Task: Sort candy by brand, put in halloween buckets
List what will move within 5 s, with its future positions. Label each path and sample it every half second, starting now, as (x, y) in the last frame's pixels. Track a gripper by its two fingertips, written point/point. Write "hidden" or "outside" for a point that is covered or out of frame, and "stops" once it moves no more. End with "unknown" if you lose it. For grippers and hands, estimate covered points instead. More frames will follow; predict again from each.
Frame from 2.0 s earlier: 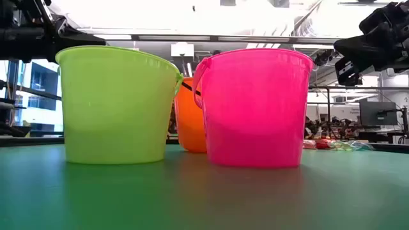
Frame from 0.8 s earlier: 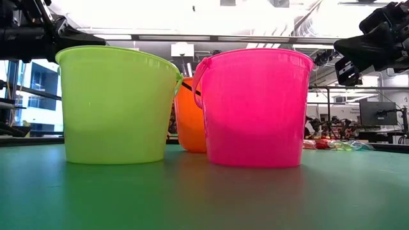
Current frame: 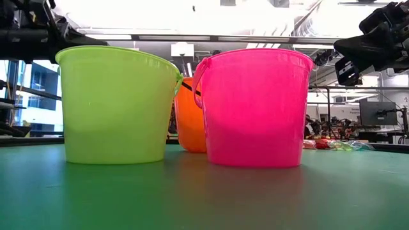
robot's left gripper: (107, 39)/(107, 39) (106, 31)/(106, 31) (150, 36)/(151, 34) (106, 119)/(120, 118) (108, 141)/(123, 142) (114, 137)/(115, 137) (174, 51)/(175, 51) (203, 59)/(208, 50) (182, 29)/(187, 15) (161, 30)/(167, 15) (159, 34)/(164, 20)
robot's right gripper: (335, 47)/(335, 47) (335, 47)/(335, 47) (335, 47)/(335, 47) (335, 47)/(335, 47) (335, 47)/(335, 47) (335, 47)/(335, 47) (335, 47)/(335, 47) (335, 47)/(335, 47) (331, 47)/(331, 47) (311, 13)/(311, 13) (344, 108)/(354, 109)

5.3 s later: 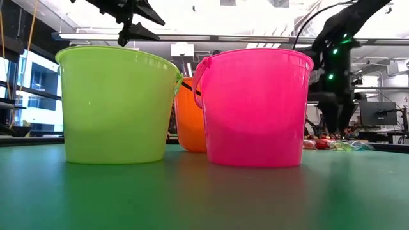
light green wrapped candy: (341, 146) (341, 146) (344, 110) (241, 42) hidden hidden hidden hidden hidden hidden hidden
robot's left gripper: (159, 33)/(164, 19) (159, 33)/(164, 19) (159, 33)/(164, 19) (159, 34)/(164, 20) (153, 34)/(156, 19) (142, 39)/(145, 24) (147, 34)/(149, 18) (147, 35)/(151, 21) (145, 38)/(151, 26) (146, 38)/(151, 25) (138, 27)/(139, 8)
robot's right gripper: (331, 134)/(341, 132) (336, 152)/(343, 148) (333, 111)/(334, 111) (233, 42)/(233, 43) (203, 53)/(210, 67) (308, 20)/(310, 47) outside outside outside (265, 46)/(265, 46) (215, 74)/(217, 77)

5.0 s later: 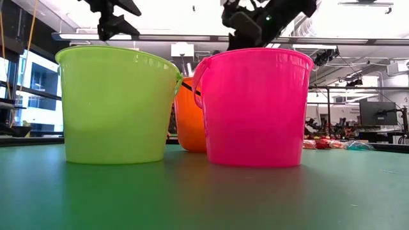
robot's left gripper: (138, 27)/(139, 8) outside outside outside outside (139, 10)/(139, 10) (197, 71)/(200, 66) (162, 64)/(173, 56) (108, 103)/(122, 100) (94, 135)/(109, 134) (103, 127)/(104, 127)
robot's right gripper: (215, 74)/(217, 77) (219, 54)/(224, 58) (249, 53)/(251, 56) (251, 52)/(253, 56) (251, 52)/(253, 56) (257, 38)/(259, 43) (261, 37)/(265, 42) (269, 43)/(273, 47) (283, 73)/(296, 78) (272, 68)/(287, 75) (276, 71)/(289, 77)

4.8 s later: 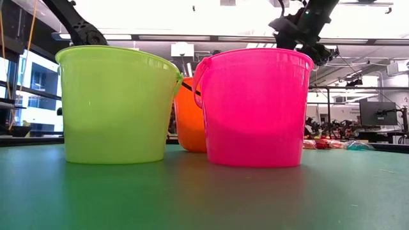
pink wrapped candy: (308, 144) (308, 144) (308, 144) (308, 144) (308, 144) (301, 137) (268, 98) (236, 60) hidden hidden hidden
robot's left gripper: (88, 140)/(99, 141) (116, 97)/(117, 97) (209, 44)/(209, 44) (219, 57)/(225, 46) (178, 60)/(187, 48) (169, 52)/(177, 38) (157, 29)/(164, 15) (137, 13)/(144, 0) (145, 20)/(153, 8) stops
robot's right gripper: (274, 70)/(288, 76) (277, 72)/(289, 77) (279, 50)/(291, 57) (282, 46)/(293, 54) (295, 100)/(310, 104) (295, 142)/(303, 141) (298, 137)/(299, 137) (248, 62)/(248, 62) (216, 62)/(218, 68) (302, 29)/(304, 51) outside

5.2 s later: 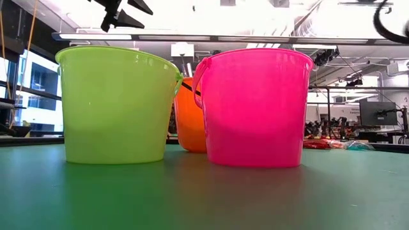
robot's left gripper: (144, 21)/(152, 9) (144, 21)/(152, 9) (144, 22)/(152, 9) (143, 22)/(152, 10) (143, 22)/(152, 11) (143, 23)/(151, 11) (143, 23)/(151, 11) (140, 23)/(145, 7) (97, 18)/outside outside outside
robot's right gripper: outside outside outside outside outside outside (273, 16)/(273, 17) (216, 72)/(222, 79) (225, 44)/(235, 59) (261, 48)/(269, 58) (263, 51)/(270, 60)

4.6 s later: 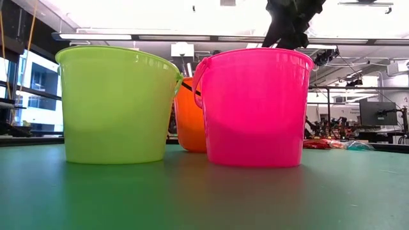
robot's left gripper: outside outside outside outside (184, 15)/(184, 15) (198, 72)/(201, 67) (121, 105)/(127, 104) (92, 138)/(101, 140) (106, 115)/(108, 115) (177, 45)/(177, 44) (202, 66)/(208, 55)
robot's right gripper: (263, 50)/(271, 60) (263, 51)/(271, 60) (264, 52)/(271, 61) (264, 53)/(271, 60) (263, 53)/(270, 59) (254, 46)/(264, 55) (254, 46)/(267, 56) (255, 47)/(267, 56) (256, 48)/(268, 56) (256, 49)/(268, 56) (265, 50)/(274, 58)

